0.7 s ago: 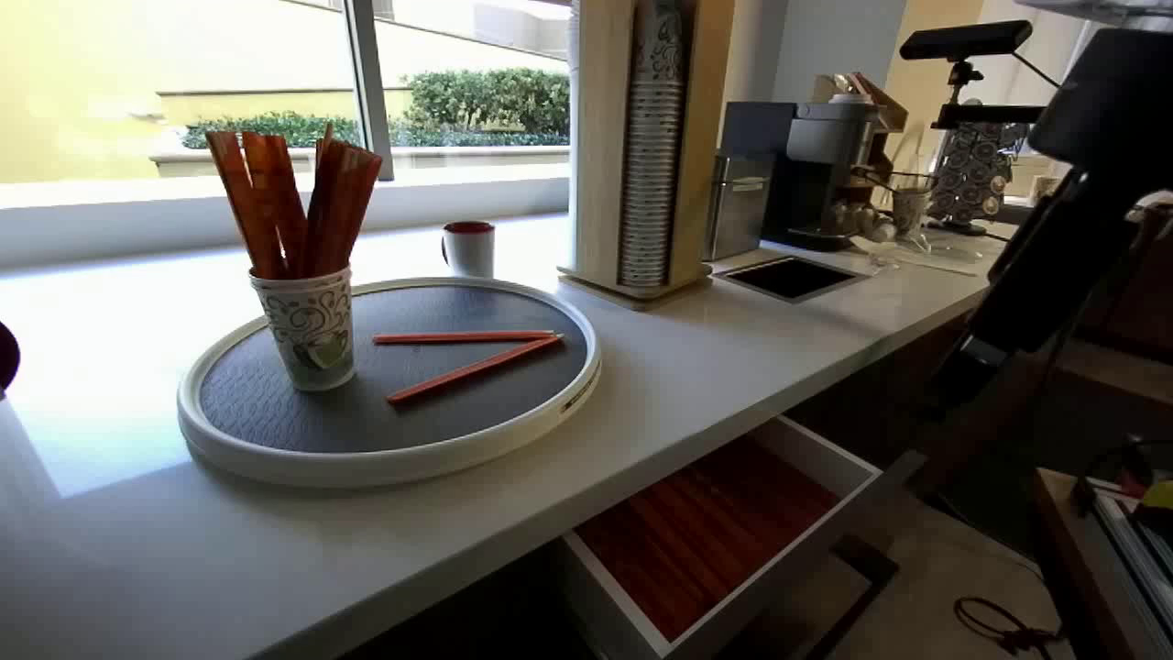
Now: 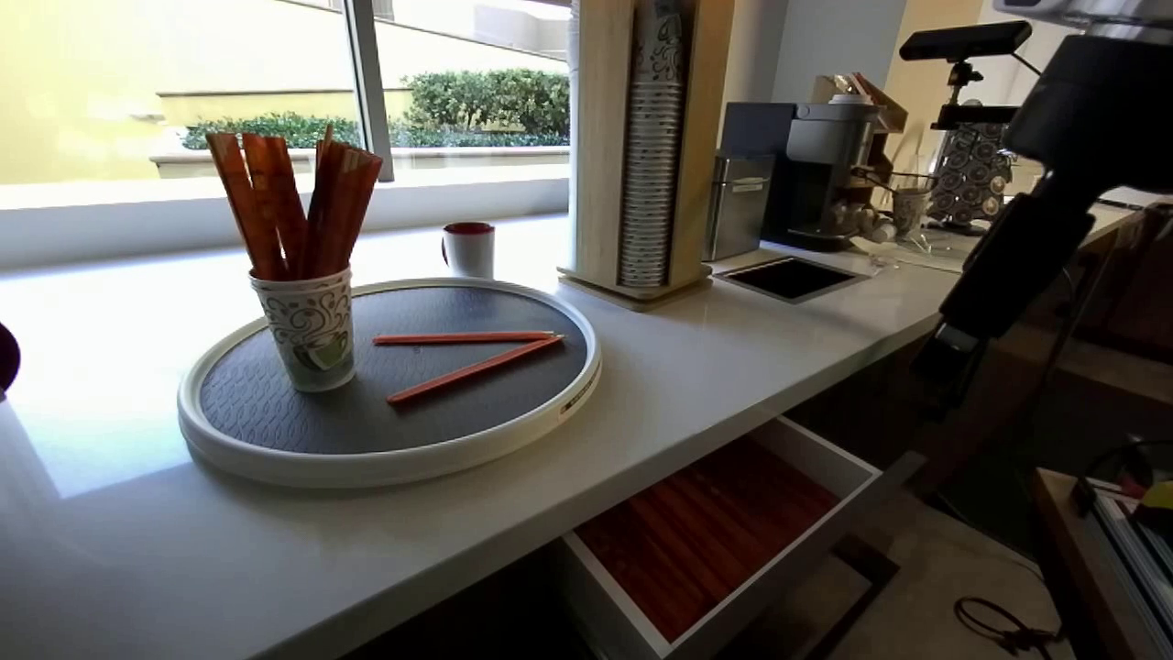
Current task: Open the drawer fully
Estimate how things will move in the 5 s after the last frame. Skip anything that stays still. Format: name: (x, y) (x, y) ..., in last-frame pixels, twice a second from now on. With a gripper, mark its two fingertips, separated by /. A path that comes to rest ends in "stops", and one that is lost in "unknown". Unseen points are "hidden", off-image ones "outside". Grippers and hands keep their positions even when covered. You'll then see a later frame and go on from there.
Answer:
white drawer with orange straws: (718, 539) (718, 539) (718, 539) (718, 539) (718, 539) (721, 541) (731, 546) (757, 558) (784, 570) stops
gripper: (956, 327)/(924, 375) (843, 337)/(805, 362) (786, 440)/(774, 449) (785, 471)/(785, 472) (795, 502)/(795, 503) (794, 533)/(793, 534) (794, 565)/(793, 566) (823, 619)/(822, 620) outside (849, 601)/(849, 602) (841, 498)/(831, 523)

